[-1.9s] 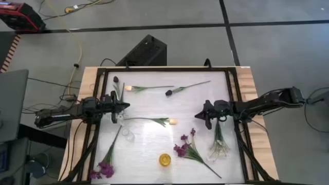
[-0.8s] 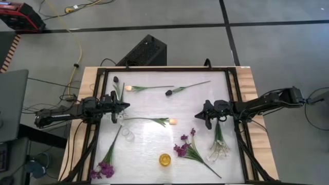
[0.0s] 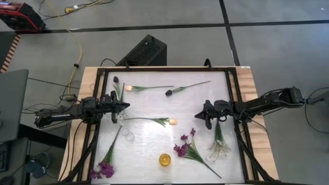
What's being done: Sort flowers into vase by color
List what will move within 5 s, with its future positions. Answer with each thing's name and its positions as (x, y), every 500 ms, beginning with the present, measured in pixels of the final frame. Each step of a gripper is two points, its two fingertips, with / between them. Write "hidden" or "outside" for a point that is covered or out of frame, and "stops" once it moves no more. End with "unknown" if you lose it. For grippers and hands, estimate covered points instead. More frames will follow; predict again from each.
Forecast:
purple flower bunch: (193, 153) (193, 153) (193, 153) (193, 153) (193, 153) (193, 153) (193, 153) (193, 153) (187, 137) (178, 129) (169, 140)
robot's left gripper: (130, 105)/(130, 105) (129, 103)/(129, 103) (126, 94)/(126, 94) (125, 91)/(125, 91) (124, 91)/(124, 91) (126, 94)/(127, 97) (126, 94)/(127, 97) stops
robot's right gripper: (195, 116)/(195, 116) (194, 116)/(194, 116) (190, 115)/(190, 115) (201, 118)/(199, 116) (196, 131)/(196, 129) (201, 153)/(202, 150) (198, 162)/(202, 156) (201, 163)/(203, 161) (189, 141)/(189, 140) (168, 143)/(168, 143) (163, 150)/(163, 150)

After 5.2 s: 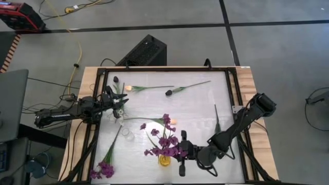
purple flower bunch: (166, 144) (161, 150) stops
purple flower bunch: (106, 160) (106, 160) (106, 160) (106, 160) (106, 160) (106, 160) (106, 160) (106, 160) (106, 160) (106, 147) (106, 134)
robot's left gripper: (127, 96)/(128, 99) (127, 96)/(128, 99) (127, 96)/(129, 100) (126, 96)/(127, 99) (120, 102)/(120, 106) (106, 119)/(108, 121) (110, 135)/(111, 137) (112, 146)/(113, 150) (109, 146)/(114, 152) (108, 144)/(109, 146) (114, 133)/(114, 134)
robot's right gripper: (163, 151)/(164, 151) (161, 154)/(162, 150) (173, 160)/(174, 152) (186, 148)/(188, 141) (184, 136)/(184, 129) (186, 137)/(185, 130) (186, 136)/(185, 129) (188, 141)/(186, 133) stops

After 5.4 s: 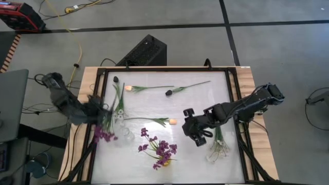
purple flower bunch: (106, 124) (115, 115) (127, 113) (144, 113) (151, 111) (153, 107) (179, 123) (206, 157) (203, 171) (192, 160) (187, 154)
robot's left gripper: (112, 112)/(112, 112) (109, 91)/(109, 91) (132, 103)/(132, 103) (150, 101)/(150, 101) (154, 100)/(154, 100) (150, 86)/(150, 89) (134, 75)/(135, 80) (144, 89)/(144, 96) stops
robot's right gripper: (186, 134)/(183, 126) (172, 93)/(170, 88) (158, 94)/(157, 93) (154, 90)/(154, 92) (154, 86)/(154, 87) (156, 84)/(156, 84) (191, 97)/(191, 96) (204, 164)/(204, 163) (179, 167)/(179, 166) (171, 161)/(171, 160) (169, 159)/(169, 158)

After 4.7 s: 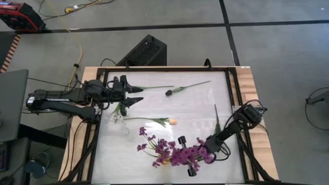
purple flower bunch: (157, 148) (157, 147) (157, 147) (162, 142) (164, 140) (165, 138) (169, 136) stops
purple flower bunch: (187, 156) (187, 154) (187, 154) (176, 149) (175, 148) (178, 146) (184, 142) stops
yellow glass vase: (164, 159) (163, 158) (163, 158) (164, 155) (165, 154) (168, 152) (172, 150) stops
robot's left gripper: (143, 90)/(143, 97) (143, 91)/(143, 97) (143, 91)/(143, 98) (143, 92)/(143, 99) (143, 92)/(143, 99) (143, 94)/(143, 101) (142, 95)/(143, 101) (146, 96)/(147, 102) stops
robot's right gripper: (170, 160)/(169, 159) (170, 159)/(169, 158) (168, 156)/(168, 155) (165, 153)/(165, 151) (165, 156)/(164, 151) (174, 157)/(172, 147) (191, 150)/(189, 142) (193, 116)/(194, 108) (193, 90)/(194, 83) (189, 89)/(189, 83) (193, 89)/(193, 89)

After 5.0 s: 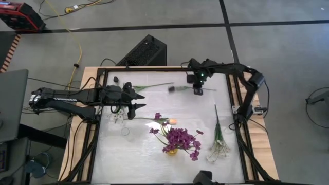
dark purple tulip: (187, 88) (183, 82) (196, 121) (209, 159) (191, 172) (175, 167) (167, 163) (163, 158) (164, 156) (170, 161) (174, 166)
robot's left gripper: (145, 98)/(146, 104) (146, 103)/(146, 109) (146, 105)/(146, 112) stops
robot's right gripper: (193, 89)/(193, 89) (189, 87)/(189, 87) (203, 112)/(203, 112) (209, 156)/(209, 156) (184, 165)/(184, 165) (170, 158)/(170, 158) (168, 155)/(168, 155) (166, 152)/(166, 152) (166, 151)/(166, 149) (168, 153)/(169, 146) (177, 161)/(176, 149)

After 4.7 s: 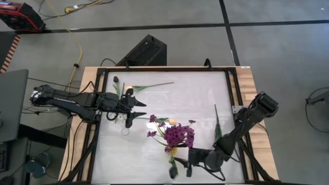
dark purple tulip: (173, 164) (175, 167) (176, 169) (176, 169) (176, 169) (174, 159) (172, 152) (171, 154) stops
robot's left gripper: (146, 106)/(146, 113) (146, 106)/(146, 113) (146, 106)/(146, 113) (146, 106)/(146, 113) (146, 106)/(146, 113) (146, 106)/(146, 113) (146, 106)/(146, 113) (146, 107)/(146, 113) (146, 106)/(146, 113) (146, 106)/(146, 113) (130, 94)/(133, 98)
robot's right gripper: (171, 156)/(172, 146) (181, 161)/(180, 149) (202, 178)/(199, 166) outside outside (165, 153)/(165, 153) (170, 157)/(170, 156) (193, 173)/(193, 173) (202, 140)/(202, 140) (183, 92)/(183, 91) (175, 90)/(175, 90)

